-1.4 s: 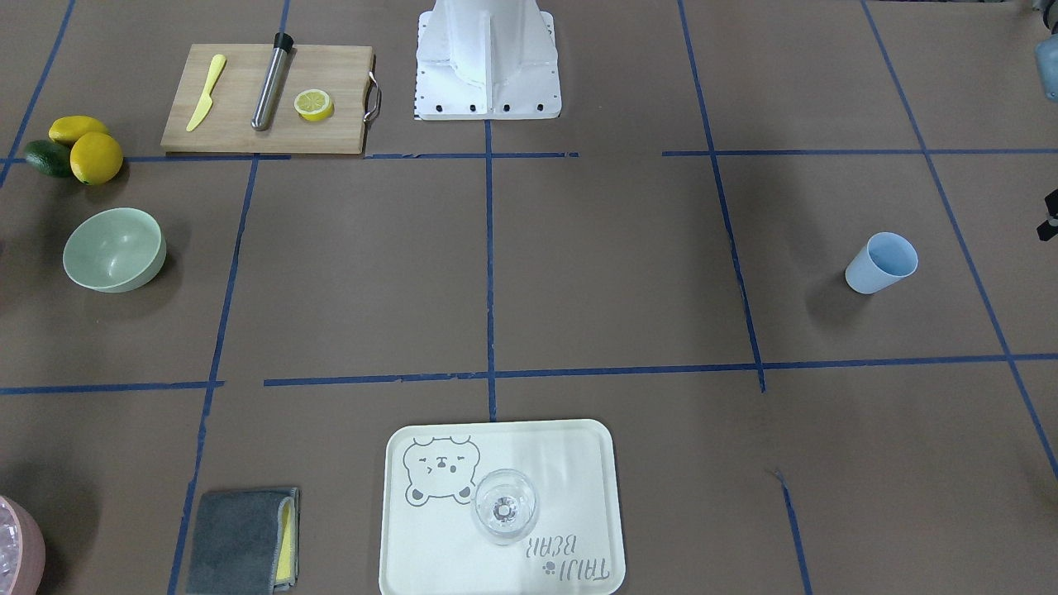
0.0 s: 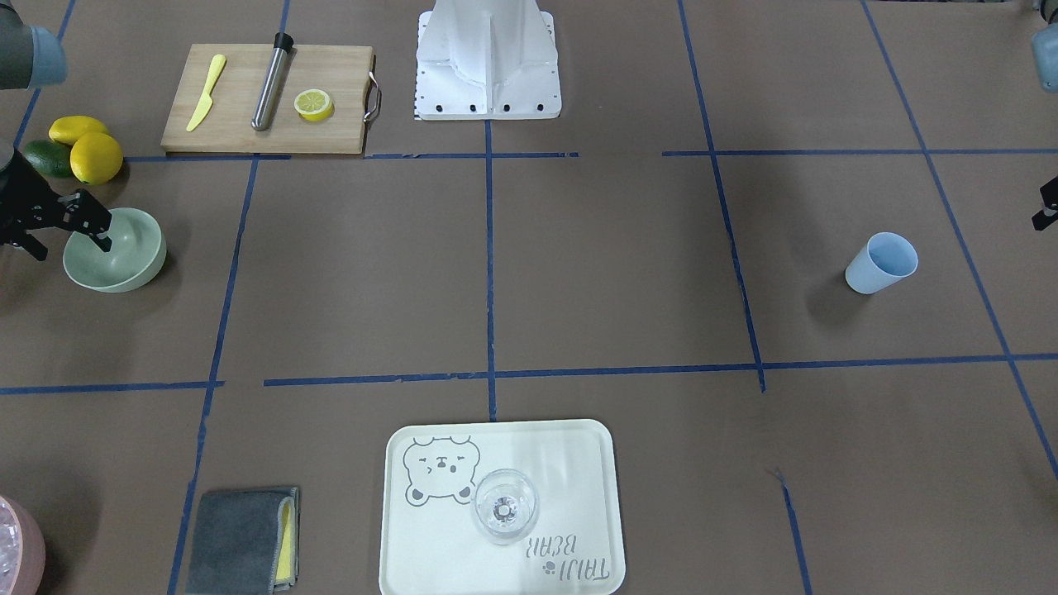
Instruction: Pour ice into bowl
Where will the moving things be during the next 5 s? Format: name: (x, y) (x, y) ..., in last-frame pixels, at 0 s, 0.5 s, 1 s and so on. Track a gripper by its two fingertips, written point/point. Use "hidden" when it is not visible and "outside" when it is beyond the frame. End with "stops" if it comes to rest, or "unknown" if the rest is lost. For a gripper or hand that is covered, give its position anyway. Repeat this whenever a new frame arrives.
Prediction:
pale green bowl: (114, 250) (146, 256) (177, 261) (243, 265) (427, 261) (559, 259) stops
robot's left gripper: outside/(1040, 228) outside/(1040, 226) outside/(1039, 224) outside/(1031, 222) outside/(1024, 223) outside/(1022, 224) outside/(1001, 231) (1023, 247)/(961, 223) (1026, 206)/(968, 188) (1005, 213)/(948, 206) (951, 213)/(899, 211)
robot's right gripper: (108, 248)/(46, 256) (93, 259)/(63, 262) (114, 256)/(111, 256) (245, 280)/(242, 280) (445, 263)/(442, 262) (524, 254)/(521, 253) (527, 258)/(518, 255) (518, 260)/(473, 248) (452, 274)/(399, 259) (435, 282)/(383, 266) (431, 283)/(379, 268)

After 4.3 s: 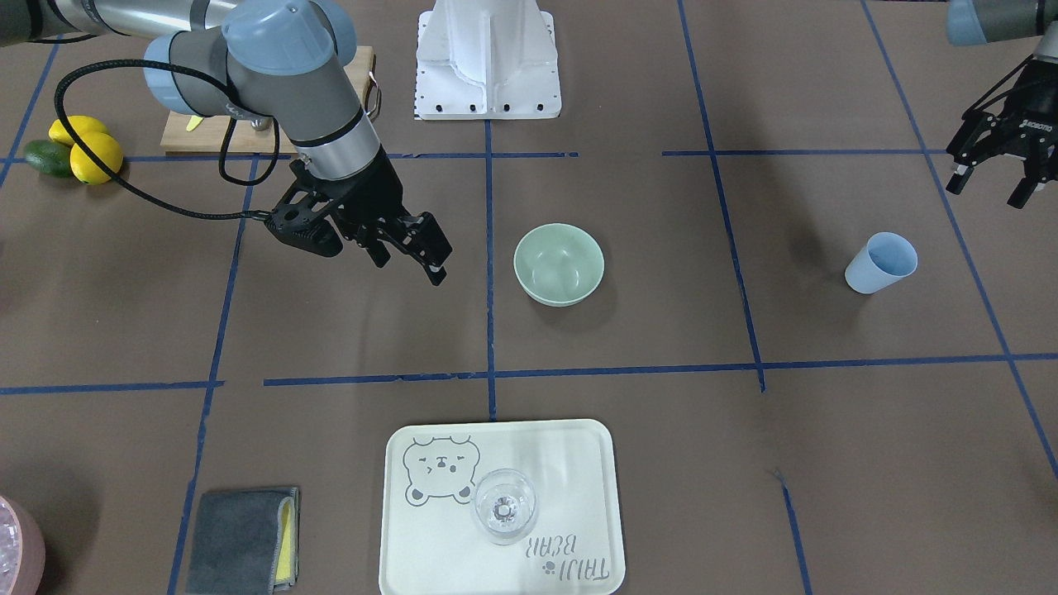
light blue cup: (881, 263) (881, 263) (881, 263) (881, 263) (881, 263) (881, 263) (881, 263) (882, 264) (883, 264) (868, 268) (847, 274)
robot's left gripper: (1009, 212)/(951, 200) (980, 214)/(927, 210) (934, 214)/(882, 216) (899, 232)/(850, 235) (894, 243)/(844, 248) (893, 249)/(843, 254) (902, 259)/(851, 265) (901, 265)/(850, 271) (899, 277)/(848, 285) (903, 283)/(854, 290) (876, 302)/(833, 305)

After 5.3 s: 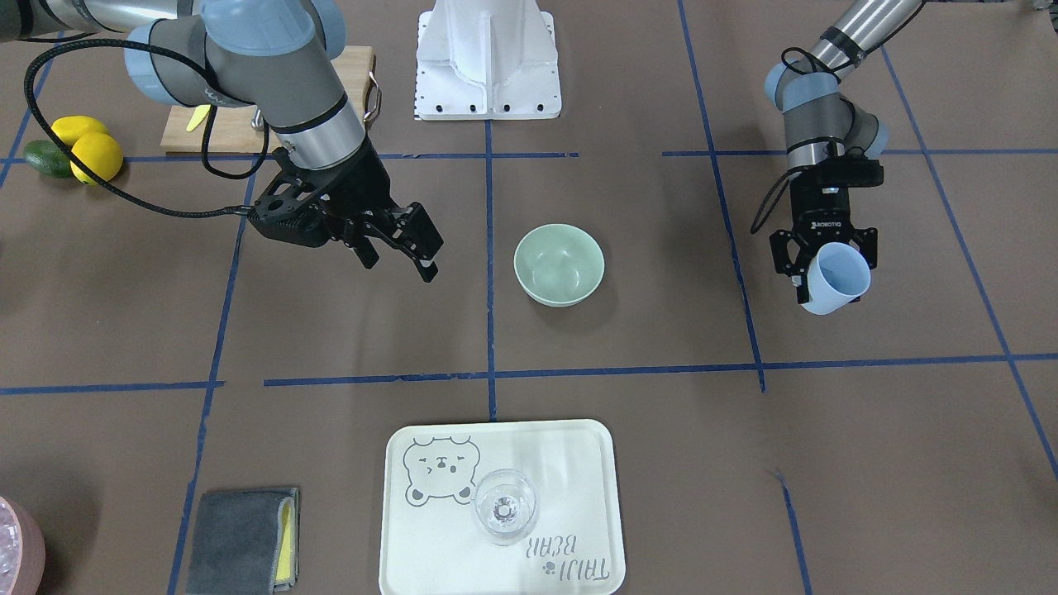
light blue cup: (835, 278) (767, 262) (698, 247) (658, 240) (645, 242) (632, 244) (621, 241) (612, 234) (604, 226) (622, 218) (680, 210)
clear ice cubes: hidden hidden (666, 251) hidden hidden hidden hidden hidden hidden (557, 274) (558, 274)
robot's left gripper: (844, 303)/(797, 303) (791, 286)/(738, 283) (721, 270)/(671, 266) (663, 274)/(621, 275) (646, 265)/(620, 271) (630, 264)/(624, 270) (598, 255)/(607, 260) (591, 254)/(607, 258) (591, 250)/(607, 255) (626, 241)/(614, 250) (704, 235)/(659, 239)
robot's right gripper: (427, 277)/(373, 265) (373, 276)/(318, 267) (328, 291)/(271, 281) (310, 298)/(251, 291) (279, 306)/(214, 302) stops

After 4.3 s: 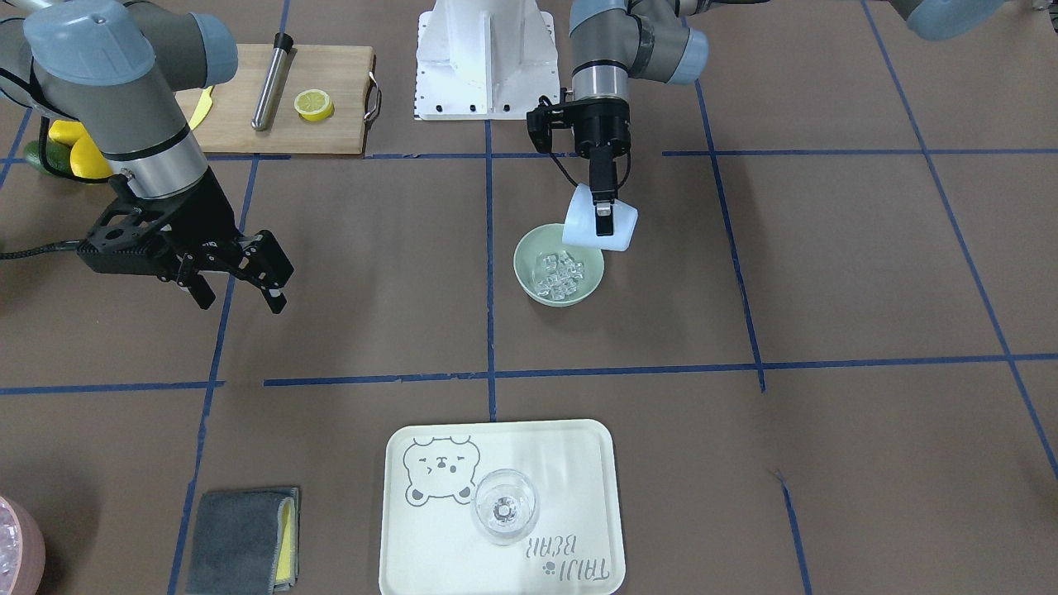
light blue cup: (598, 221) (657, 213) (716, 205) (778, 211) (823, 219) (843, 230) (863, 240) (873, 245) stops
robot's left gripper: (604, 240)/(607, 249) (668, 238)/(634, 246) (754, 236)/(705, 237) (823, 241)/(776, 242) (867, 259)/(825, 262) (883, 264)/(843, 269) (885, 266)/(847, 271) (888, 267)/(851, 272) (898, 260)/(847, 266) (882, 254)/(832, 258) (878, 228)/(825, 228)

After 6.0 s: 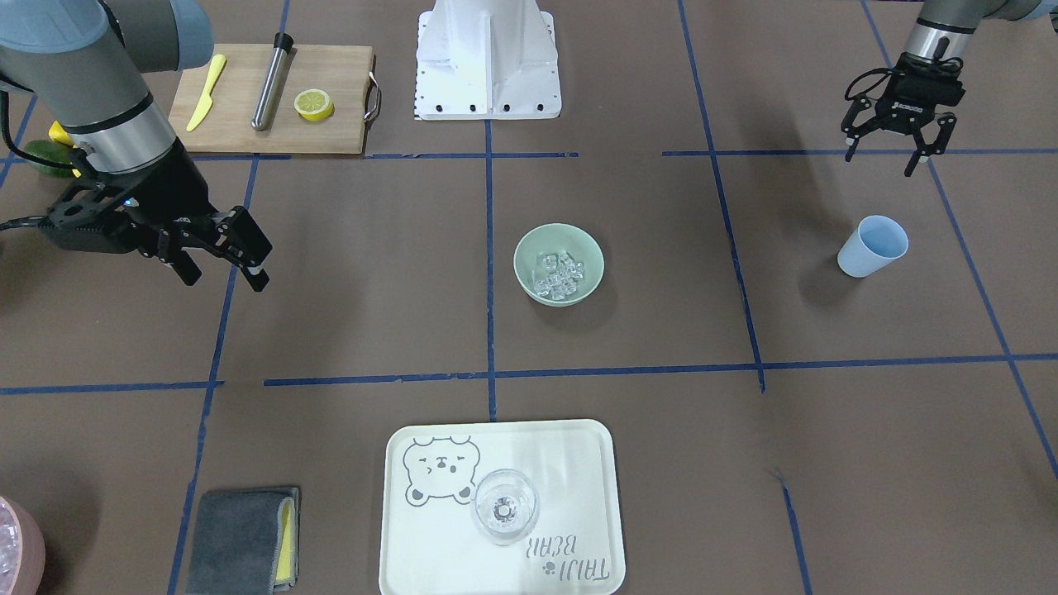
pale green bowl: (559, 264) (559, 264) (559, 264) (559, 264) (559, 264) (558, 265) (557, 266) (449, 264) (273, 260) (144, 255) (109, 254)
clear ice cubes: (559, 274) (559, 274) (559, 274) (559, 274) (559, 275) (558, 276) (557, 277) (454, 276) (288, 273) (164, 269) (129, 267)
robot's left gripper: (902, 176)/(847, 162) (1004, 205)/(941, 187) outside outside/(1049, 242) outside/(1039, 239) stops
robot's right gripper: (263, 287)/(201, 282) (219, 290)/(155, 285) (345, 248)/(286, 247) (481, 233)/(427, 232) (530, 249)/(476, 245) (540, 269)/(492, 263) (518, 269)/(514, 268) (445, 262)/(443, 262) (258, 272)/(255, 271) (93, 255)/(91, 255) (82, 258)/(79, 257)

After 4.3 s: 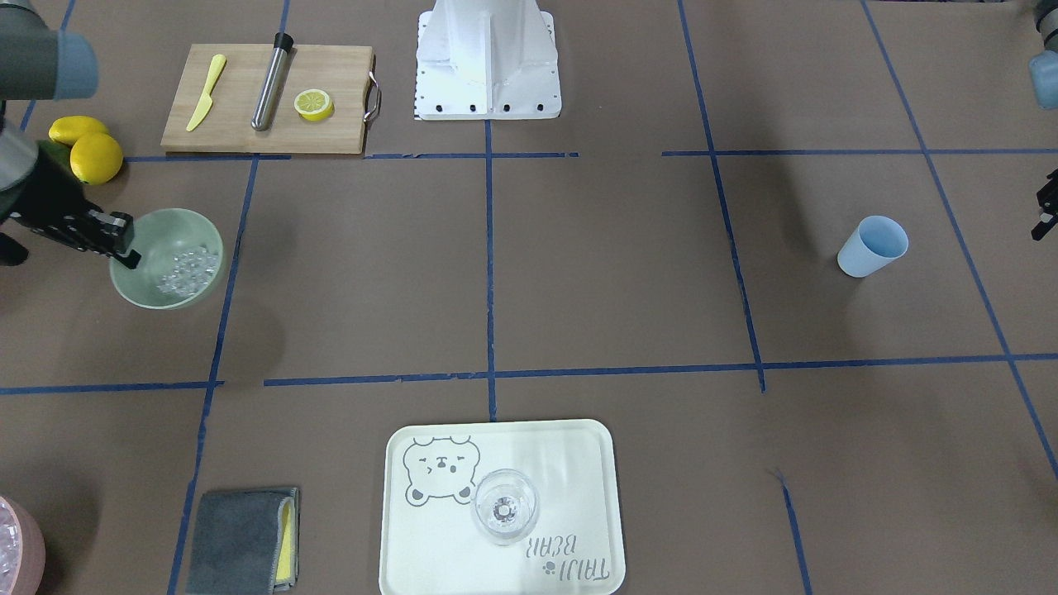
pale green bowl: (167, 258) (109, 252) (123, 259) (142, 265) stops
clear ice cubes: (187, 271) (129, 265) (142, 272) (160, 278) (165, 274) stops
robot's left gripper: outside/(1039, 241) outside/(1038, 241) outside/(1038, 240) outside/(1038, 240) outside/(1039, 240) outside/(1039, 240) outside/(1040, 244) outside outside outside outside
robot's right gripper: (139, 264)/(137, 264) (73, 254)/(71, 254) (91, 269)/(89, 269) (115, 270)/(113, 270) (124, 267)/(113, 266) (112, 251)/(68, 250) outside outside outside outside outside

